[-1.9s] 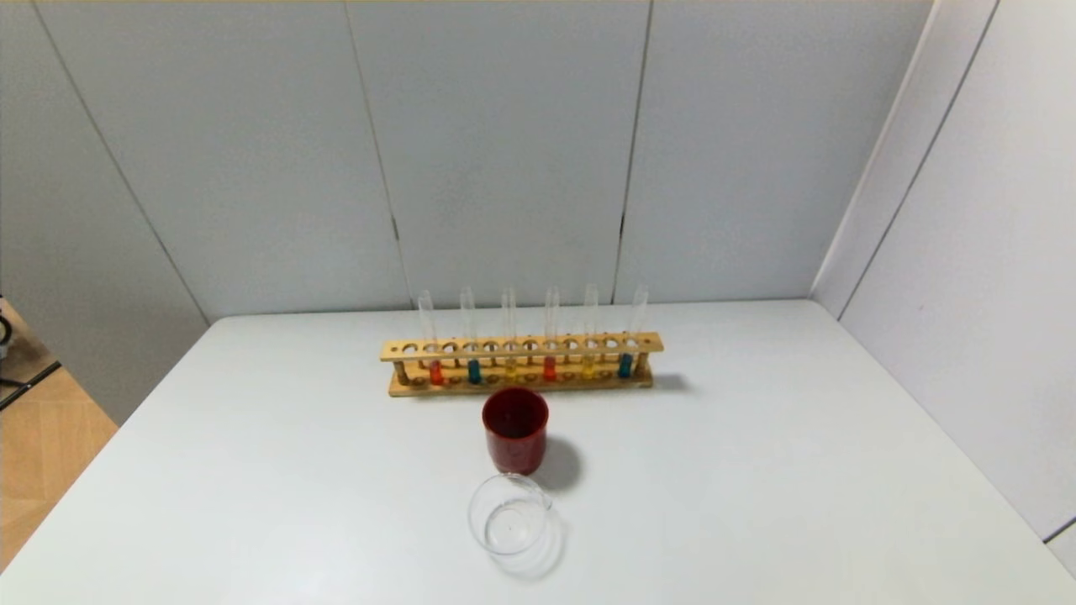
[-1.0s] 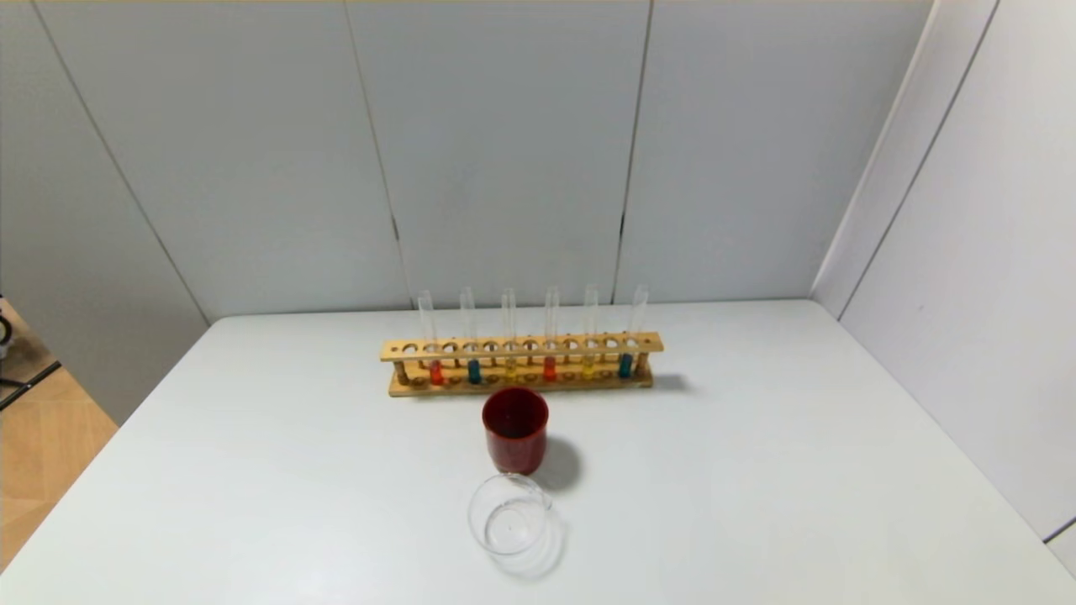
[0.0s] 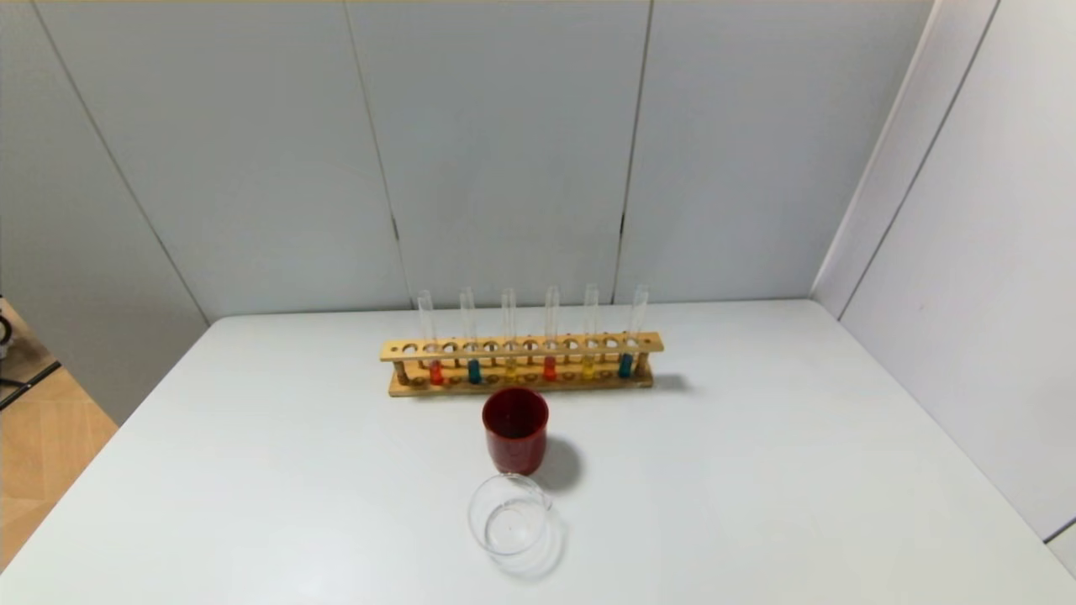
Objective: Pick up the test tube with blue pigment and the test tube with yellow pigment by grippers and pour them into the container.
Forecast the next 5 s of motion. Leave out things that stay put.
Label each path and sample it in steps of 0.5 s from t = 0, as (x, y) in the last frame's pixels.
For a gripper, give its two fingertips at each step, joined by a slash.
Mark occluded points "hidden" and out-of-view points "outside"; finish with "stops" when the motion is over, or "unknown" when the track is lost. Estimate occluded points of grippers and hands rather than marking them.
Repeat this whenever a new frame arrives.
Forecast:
test tube with blue pigment: (632, 333) (632, 333) (632, 333) (632, 333) (632, 333) (632, 333) (632, 333) (631, 332) (631, 331) (635, 303) (661, 219)
robot's right gripper: outside (905, 224)/(969, 213) (801, 284)/(856, 266) (713, 313)/(763, 287) (655, 338)/(699, 312) (622, 333)/(664, 308) (609, 327)/(650, 304) (616, 315)/(641, 301) (604, 308)/(613, 303) (611, 274)/(621, 270) (651, 167)/(662, 165)

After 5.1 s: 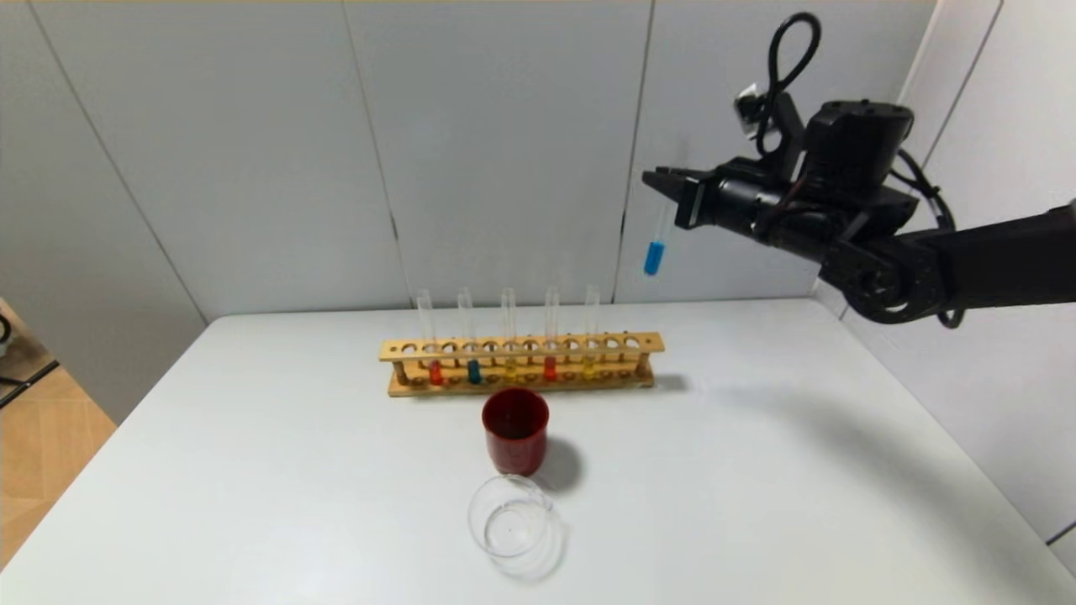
test tube with blue pigment: (664, 207) (778, 269) (891, 331) (849, 461) (790, 487) (714, 480) (661, 472) (654, 471) (651, 462) (630, 457) (620, 455)
robot's right gripper: (659, 152)/(671, 150) (763, 138)/(776, 136) (845, 305)/(857, 295) (791, 430)/(800, 413) (737, 466)/(744, 447) (658, 453)/(666, 435) (606, 465)/(614, 446) (611, 463)/(618, 444) (603, 458)/(608, 439) (584, 461)/(587, 443) (569, 463)/(570, 444)

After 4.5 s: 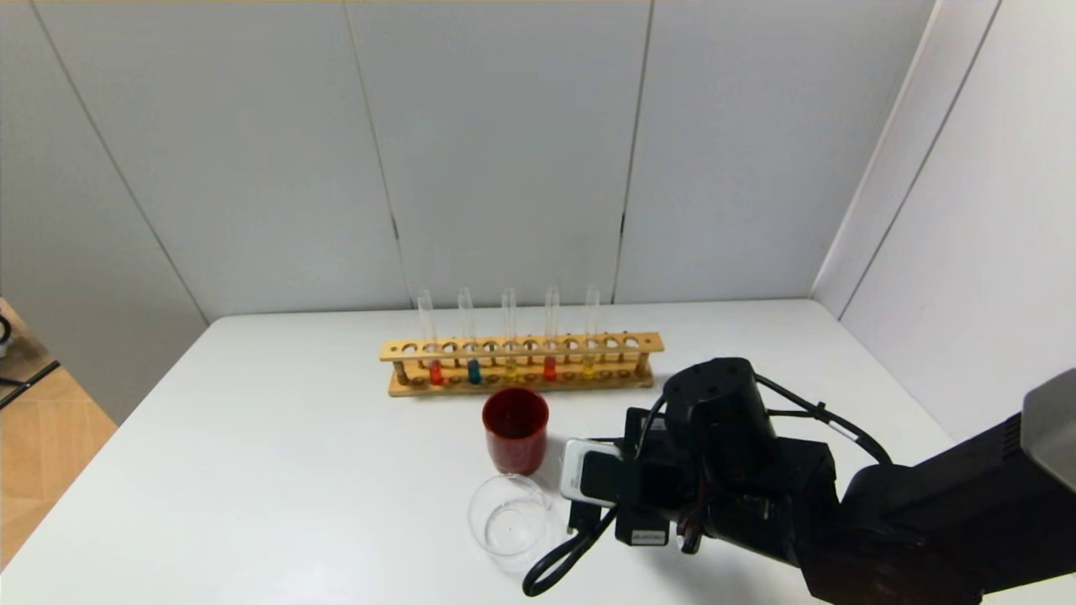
test tube with blue pigment: (629, 457) (619, 455) (610, 452) (602, 450) (600, 446) (595, 444) (588, 442) (587, 442) (585, 438) (583, 435) (582, 430)
robot's right gripper: (583, 462)/(586, 443) (568, 463)/(569, 445) (559, 462)/(558, 443) (562, 465)/(560, 447) (566, 455)/(563, 438) (566, 450)/(562, 433) (558, 446)/(553, 430) (560, 449)/(554, 433) (565, 439)/(558, 423) stops

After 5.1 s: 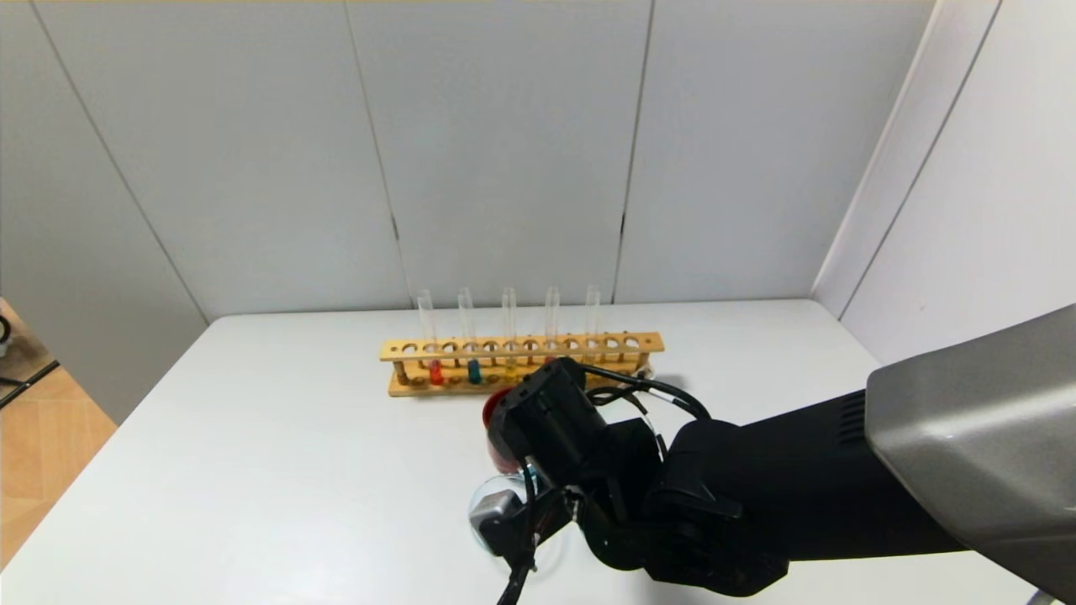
test tube with blue pigment: (582, 429) (578, 425) (572, 420) (544, 395) (514, 345) (529, 330) (521, 342) (515, 356) (509, 369) (504, 382) (500, 395)
robot's right gripper: (560, 437)/(551, 423) (555, 431)/(546, 417) (539, 419)/(531, 405) (500, 403)/(503, 385) (496, 307)/(514, 298) (501, 293)/(519, 291) (498, 303)/(514, 300) (486, 324)/(500, 318) (480, 327)/(494, 321) (468, 353)/(482, 346) (469, 369)/(482, 362)

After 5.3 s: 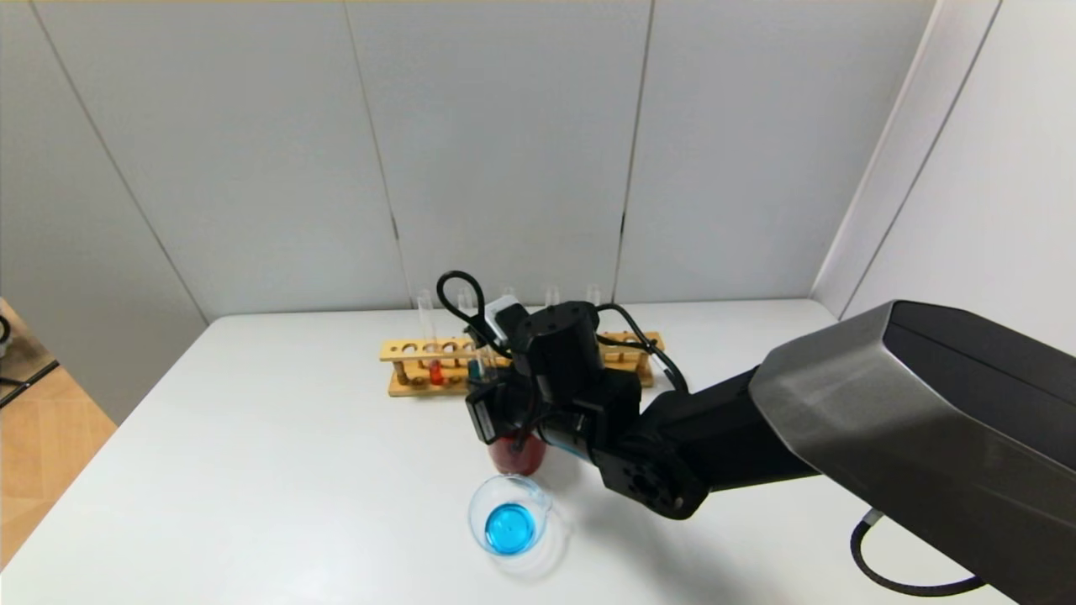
robot's right gripper: (469, 377)/(482, 370) (456, 388)/(495, 366) (436, 351)/(508, 318) (507, 296)/(587, 273) (594, 329)/(677, 312) (614, 338)/(692, 326) (576, 315)/(647, 304) (580, 317)/(646, 308) (573, 327)/(637, 316) (570, 332)/(632, 320) (581, 321)/(612, 316)

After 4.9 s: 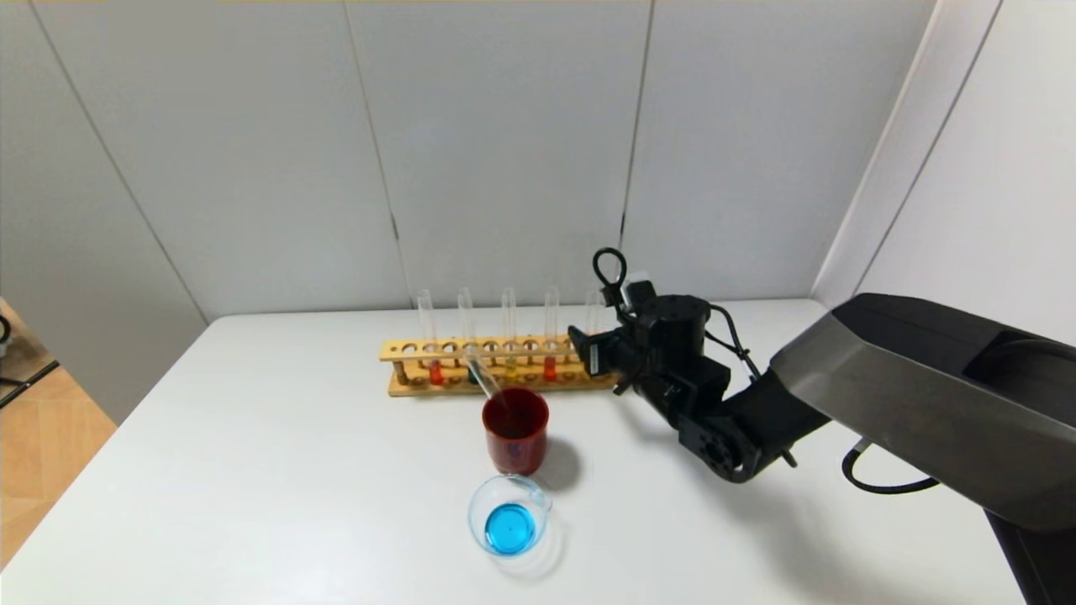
test tube with yellow pigment: (590, 333) (594, 331) (596, 314) (603, 240) (638, 161) (658, 217) (674, 322) (658, 397) (627, 425) (606, 437) (602, 445)
robot's right gripper: (575, 322)/(620, 314) (592, 318)/(602, 316) (595, 301)/(605, 299) (598, 215)/(609, 213) (632, 130)/(645, 129) (673, 181)/(688, 177) (673, 316)/(687, 309) (637, 399)/(648, 387) (603, 433)/(610, 419) (574, 434)/(579, 419) (574, 450)/(576, 436)

